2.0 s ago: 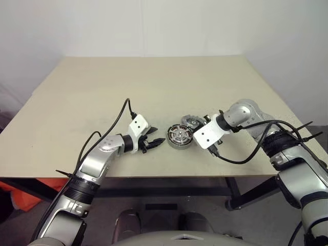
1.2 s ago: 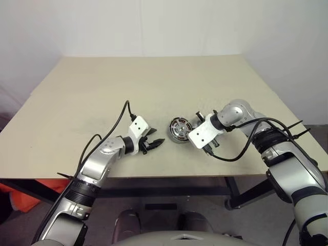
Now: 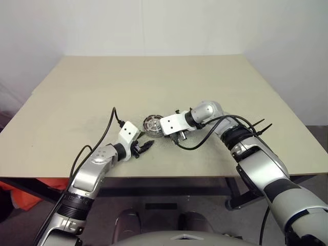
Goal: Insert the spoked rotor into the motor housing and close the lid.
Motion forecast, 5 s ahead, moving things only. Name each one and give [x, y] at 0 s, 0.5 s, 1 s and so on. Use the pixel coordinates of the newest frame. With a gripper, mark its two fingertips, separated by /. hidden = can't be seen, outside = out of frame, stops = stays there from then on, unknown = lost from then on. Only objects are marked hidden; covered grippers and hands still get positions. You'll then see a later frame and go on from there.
round gray lid: hidden [178, 123] [180, 123] [180, 123] [179, 119] [175, 112] [163, 114] [158, 115] stops
left gripper: [154, 140]/[146, 132] [154, 140]/[145, 131] [151, 131]/[143, 122] [152, 131]/[144, 122] [151, 132]/[143, 123] [152, 132]/[143, 123] [147, 131]/[138, 123] stops
right gripper: [156, 135]/[157, 121] [161, 131]/[157, 110] [170, 126]/[174, 130] [177, 126]/[181, 132] [176, 114]/[181, 124] [170, 102]/[173, 111] [158, 106]/[162, 114] [152, 110]/[164, 106] [151, 112]/[163, 107] [151, 115]/[162, 108] [151, 116]/[162, 109]

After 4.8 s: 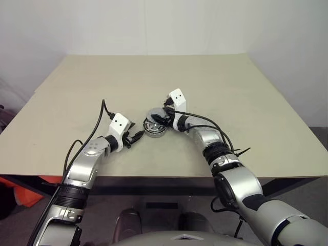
round gray lid: [157, 115] [155, 120] [155, 120] [155, 120] [155, 120] [155, 121] [155, 123] stops
left gripper: [145, 131]/[136, 123] [144, 131]/[135, 124] [143, 131]/[134, 124] [143, 132]/[134, 124] [143, 133]/[134, 125] [143, 133]/[134, 125] [143, 133]/[133, 125] [143, 133]/[133, 126] [143, 134]/[133, 126] [143, 130]/[134, 125] [142, 117]/[140, 127]
right gripper: [151, 115]/[162, 108] [153, 118]/[161, 110] [149, 119]/[160, 107] [147, 120]/[159, 109] [146, 122]/[158, 110] [147, 123]/[157, 112] [149, 125]/[157, 114] [149, 127]/[157, 115] stops

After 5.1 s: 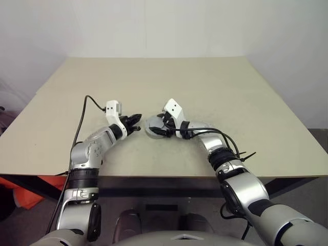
motor housing with spoked rotor: [156, 128] [157, 128] [158, 126] [159, 126] [158, 126] [156, 126] [155, 124] [157, 116] [152, 99] [149, 96] [149, 97]
round gray lid: [156, 125] [157, 125] [158, 124] [159, 123] [158, 123] [156, 123] [155, 120] [157, 114] [152, 96] [149, 93] [149, 94]
left gripper: [142, 114]/[141, 128] [149, 121]/[147, 133] [149, 122]/[146, 134] [149, 123]/[146, 135] [149, 123]/[146, 135] [148, 124]/[145, 136] [143, 121]/[140, 132] [130, 102]/[127, 113] [130, 97]/[130, 108] [142, 96]/[147, 110] [144, 89]/[147, 106]
right gripper: [149, 128]/[157, 115] [149, 128]/[157, 115] [151, 123]/[162, 109] [174, 110]/[181, 116] [169, 116]/[176, 125] [157, 120]/[165, 130] [151, 118]/[159, 129] [154, 111]/[160, 121] [149, 93]/[155, 105] [145, 90]/[152, 102] [145, 91]/[152, 103]

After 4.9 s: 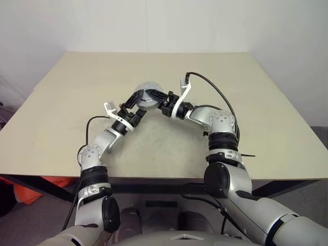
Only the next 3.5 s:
motor housing with spoked rotor: [149, 97] [149, 98] [147, 100] [114, 112] [101, 116] stops
round gray lid: [149, 94] [149, 95] [147, 98] [114, 110] [101, 113] stops
left gripper: [143, 89]/[147, 106] [145, 90]/[145, 104] [144, 94]/[144, 106] [110, 106]/[113, 117] [95, 105]/[99, 120] [110, 107]/[108, 116] [130, 112]/[122, 111] [151, 117]/[135, 106]
right gripper: [145, 91]/[152, 103] [145, 92]/[152, 104] [147, 85]/[153, 102] [152, 86]/[160, 100] [150, 88]/[159, 100] [158, 97]/[167, 102] [169, 107]/[178, 103] [180, 118]/[189, 105]

